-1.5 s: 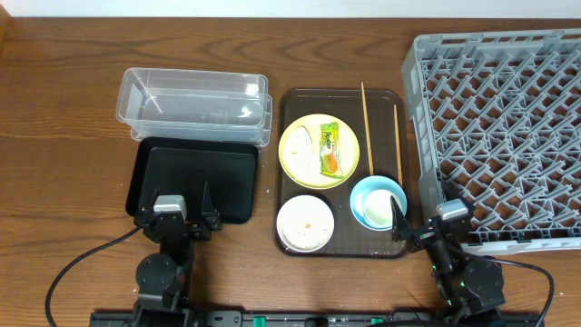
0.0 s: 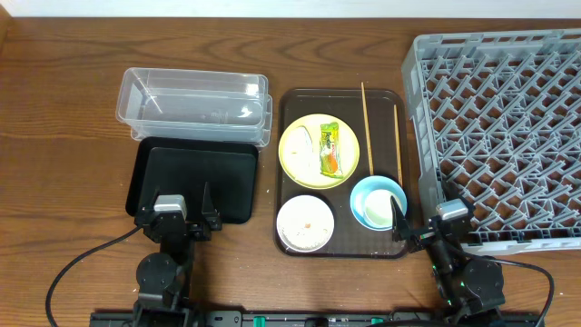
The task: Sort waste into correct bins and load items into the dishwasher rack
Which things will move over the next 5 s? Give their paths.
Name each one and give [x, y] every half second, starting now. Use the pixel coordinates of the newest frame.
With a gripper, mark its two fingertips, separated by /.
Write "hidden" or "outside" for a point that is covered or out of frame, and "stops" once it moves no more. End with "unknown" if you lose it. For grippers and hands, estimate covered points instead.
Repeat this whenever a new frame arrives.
white cup: [381, 208] [381, 208] [381, 208] [381, 208] [381, 208] [381, 208] [381, 208] [376, 194] [363, 158] [352, 132] [346, 145]
robot's left gripper: [159, 187]/[206, 185] [159, 187]/[206, 185] [160, 187]/[207, 185] [185, 177]/[229, 186] [204, 158]/[246, 164] [253, 148]/[290, 153] [327, 178]/[361, 189] [360, 198]/[380, 208] [368, 194]/[370, 194] [325, 124]/[325, 124] [326, 146]/[326, 146]
robot's right gripper: [393, 198]/[440, 184] [393, 198]/[440, 184] [393, 198]/[440, 183] [396, 196]/[445, 177] [400, 161]/[453, 144] [422, 154]/[475, 156] [469, 153]/[514, 182] [466, 157]/[511, 186] [466, 159]/[511, 188] [411, 145]/[443, 125] [359, 166]/[364, 122]

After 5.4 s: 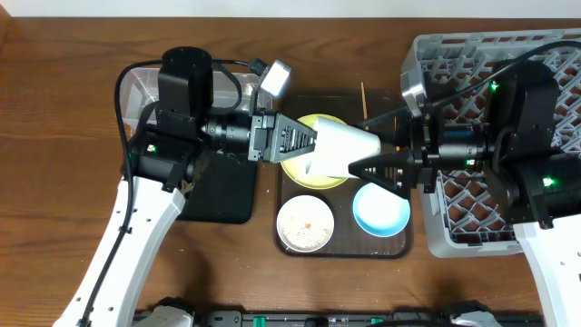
white cup: [344, 149] [350, 141] [441, 186] [478, 212] [472, 217] [467, 222] stops
crumpled white napkin: [301, 150] [301, 150] [301, 150] [301, 150] [301, 150] [301, 150] [302, 150] [301, 147] [298, 125] hidden [221, 112]
robot's left gripper: [326, 142]/[326, 142] [324, 139]/[328, 145] [324, 141]/[328, 147] [324, 141]/[329, 147] [323, 139]/[329, 145] [302, 147]/[335, 148] [291, 142]/[319, 143] [301, 154]/[302, 154] [277, 94]/[279, 94] [211, 100]/[248, 97] [299, 130]/[331, 137]
robot's right gripper: [350, 168]/[353, 132] [352, 161]/[354, 134] [459, 173]/[485, 183] [471, 203]/[497, 218] [460, 199]/[501, 224] [443, 117]/[481, 128] [435, 123]/[470, 132] [435, 125]/[469, 133] [435, 125]/[469, 133] [435, 125]/[469, 134] [432, 132]/[467, 143]

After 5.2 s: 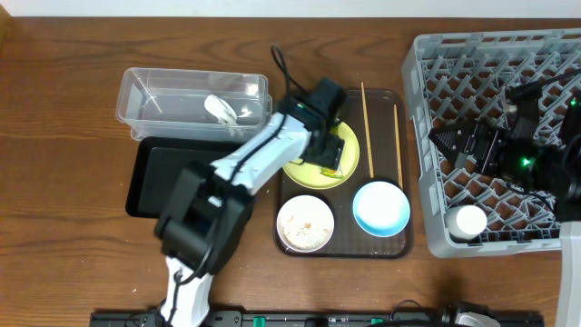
yellow-green snack wrapper: [330, 150] [322, 132] [284, 81] hidden hidden hidden hidden [240, 108] hidden hidden [240, 108]
white bowl: [305, 223] [305, 223] [305, 223] [305, 223] [305, 223] [303, 223] [301, 223] [288, 205] [258, 170] [237, 166] [223, 163]
leftover rice: [306, 228] [306, 228] [306, 228] [306, 228] [306, 228] [304, 228] [302, 227] [288, 210] [255, 178] [224, 189] [205, 193]
robot's left gripper: [304, 152]/[334, 159] [319, 163]/[320, 163] [245, 91]/[246, 91] [221, 106]/[251, 101] [285, 185]/[311, 188] [323, 220]/[346, 226] [330, 227]/[334, 227] [328, 219]/[329, 219] [274, 162]/[275, 161] [228, 156]/[228, 156] [219, 151]/[219, 150]

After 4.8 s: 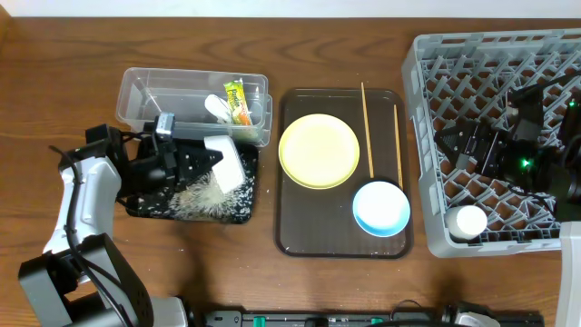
white bowl: [224, 163] [222, 162] [226, 163] [251, 183] [277, 202] [296, 211] [308, 216] stops
robot's left gripper: [221, 155]/[221, 155] [217, 149]/[217, 149] [219, 152]/[219, 151] [242, 171]/[242, 171] [316, 218]/[317, 218] [306, 219]/[337, 228] [234, 165]/[272, 161] [198, 173]/[243, 168] [196, 174]/[243, 168] [170, 145]/[223, 145] [186, 175]/[233, 183]
robot's right gripper: [438, 136]/[474, 147] [438, 136]/[474, 148] [438, 135]/[475, 147] [439, 134]/[476, 146] [440, 132]/[479, 144] [440, 132]/[479, 144] [390, 150]/[434, 145] [391, 146]/[438, 140] stops

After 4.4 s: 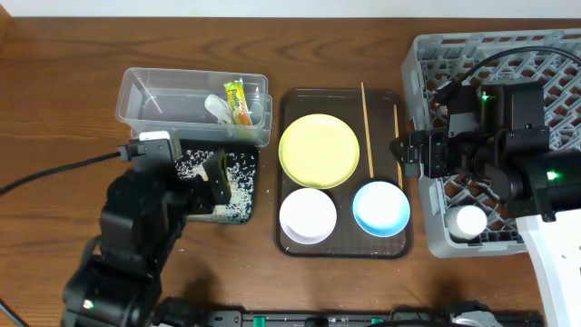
wooden chopstick: [367, 129] [367, 129] [367, 129] [367, 129] [367, 129] [367, 129] [369, 130] [398, 104] [442, 77] [443, 107] [434, 123]
robot's left gripper: [169, 159]/[222, 154] [184, 167]/[233, 176] [184, 185]/[229, 192] stops
robot's right gripper: [393, 146]/[440, 139] [393, 146]/[441, 139] [393, 146]/[441, 139] [393, 146]/[441, 139] [376, 119]/[414, 112] [363, 126]/[381, 126] [368, 142]/[378, 143] [382, 138]/[382, 138] [463, 94]/[463, 94] [443, 124]/[445, 124] [411, 116]/[436, 113]

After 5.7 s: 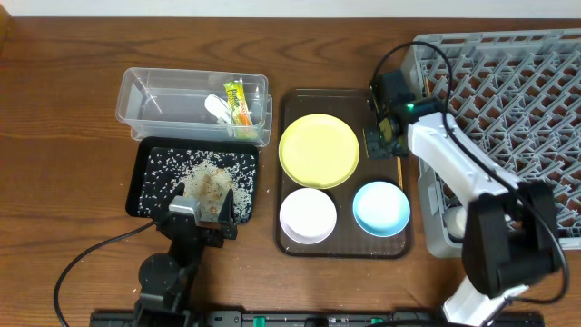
wooden chopstick: [399, 150] [399, 150] [398, 150] [418, 104] [439, 112] [437, 116] [436, 121] stops
light blue bowl: [381, 209] [381, 209] [383, 209] [379, 212] [379, 212] [379, 212] [379, 212] [377, 211] [396, 195] [450, 157] hidden
robot's right gripper: [380, 146]/[388, 145] [391, 155]/[402, 153] [398, 157]/[398, 157] [423, 105]/[423, 105] [436, 118]/[444, 117] [408, 116]/[432, 112] [387, 189]/[404, 187] [402, 212]/[412, 211] [406, 194]/[406, 194] [501, 164]/[501, 164] [529, 164]/[529, 164]

